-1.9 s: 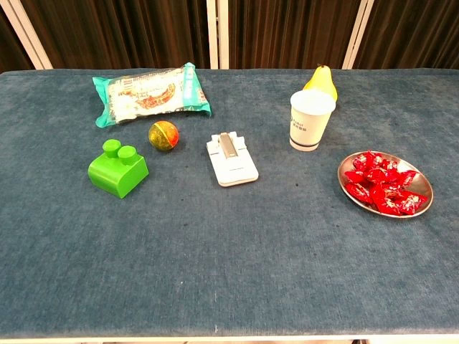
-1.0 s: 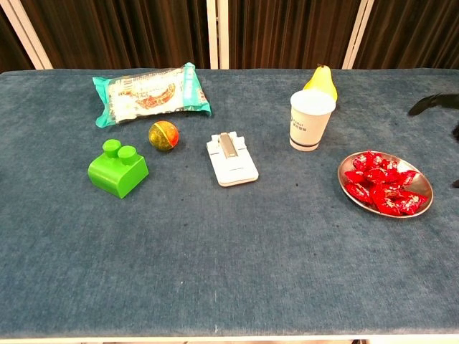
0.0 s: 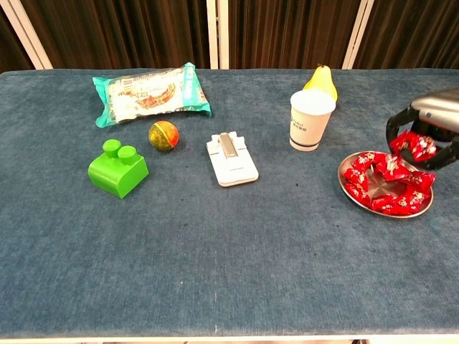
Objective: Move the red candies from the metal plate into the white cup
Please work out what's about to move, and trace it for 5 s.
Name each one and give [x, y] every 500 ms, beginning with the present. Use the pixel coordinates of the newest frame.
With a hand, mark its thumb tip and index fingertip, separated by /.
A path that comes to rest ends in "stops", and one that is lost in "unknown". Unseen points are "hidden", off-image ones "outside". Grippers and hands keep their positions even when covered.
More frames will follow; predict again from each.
red wrapped candy: [402, 142] [380, 62] [327, 69] [314, 91] hidden hidden hidden hidden hidden hidden hidden
red wrapped candy: [422, 147] [399, 67] [341, 70] [335, 83] [319, 102] [309, 113] stops
red wrapped candy: [393, 168] [370, 92] [323, 95] [323, 100] hidden hidden hidden hidden hidden hidden hidden
red wrapped candy: [397, 174] [387, 179] [387, 179] [387, 179] [387, 179] [387, 179] [387, 179] [387, 179] [369, 107] [321, 94] hidden
right robot hand: [410, 159]/[392, 149] [381, 80]/[371, 67] [332, 83]/[320, 69] [326, 95]/[313, 84] [351, 104]/[328, 70] [386, 138]/[358, 95] [408, 188]/[385, 161] [389, 186]/[378, 172] [367, 113]/[359, 101] [322, 96]/[314, 88] [331, 96]/[312, 72]

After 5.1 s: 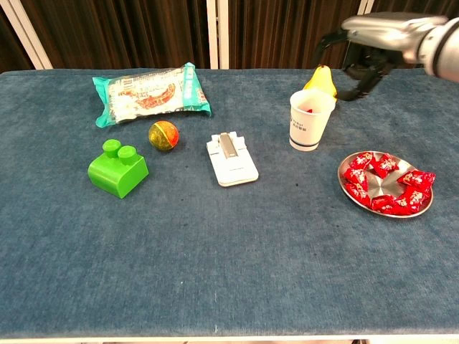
red wrapped candy: [356, 177] [356, 177] [354, 176] [353, 118] [312, 80] hidden hidden hidden hidden hidden hidden
red wrapped candy: [361, 161] [361, 161] [360, 163] [361, 163] [361, 163] [361, 163] [361, 163] [361, 163] [362, 160] [341, 91] [311, 99]
right robot hand: [336, 95]/[313, 68] [379, 175]/[360, 145] [360, 186]/[346, 170] [354, 127]/[345, 112] [313, 88]/[307, 75] [328, 111]/[310, 85] [397, 145]/[385, 123] [384, 165]/[372, 145] [367, 167]/[360, 151] [343, 98]/[338, 83] [317, 93]/[310, 85]

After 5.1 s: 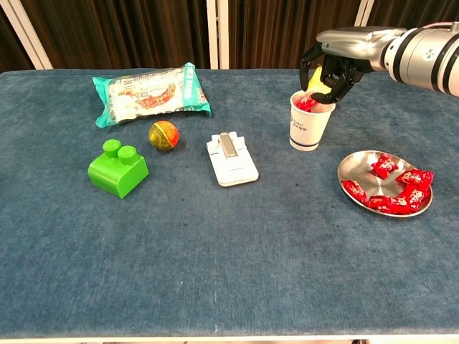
red wrapped candy: [354, 191] [354, 191] [355, 191] [360, 183] [346, 113] [322, 95] [313, 107] stops
red wrapped candy: [378, 203] [378, 203] [377, 205] [382, 205] [383, 205] [383, 205] [383, 205] [383, 205] [382, 203] [377, 145] [341, 85]
right robot hand: [312, 96]/[304, 90] [348, 124]/[333, 108] [365, 183]/[347, 166] [367, 189]/[356, 173] [352, 120]/[345, 104] [331, 97]/[320, 78] [352, 138]/[335, 118] [398, 193]/[377, 174] [392, 209]/[375, 194] [378, 146]/[370, 145] [343, 81]/[338, 83]

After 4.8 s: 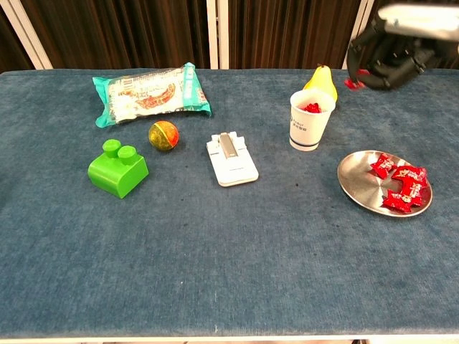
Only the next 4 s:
red wrapped candy: [356, 80] [318, 92] [315, 109] stops
red wrapped candy: [397, 201] [397, 201] [397, 201] [397, 201] [394, 197] [384, 181] [360, 96] [322, 96] [316, 98]
right robot hand: [359, 77]/[354, 79] [319, 87]/[314, 88] [346, 113]/[327, 81] [417, 195]/[394, 168] [408, 205]/[392, 185] [398, 183]/[395, 174] [375, 100]/[373, 93] [334, 97]/[332, 91] [359, 84]/[345, 65]

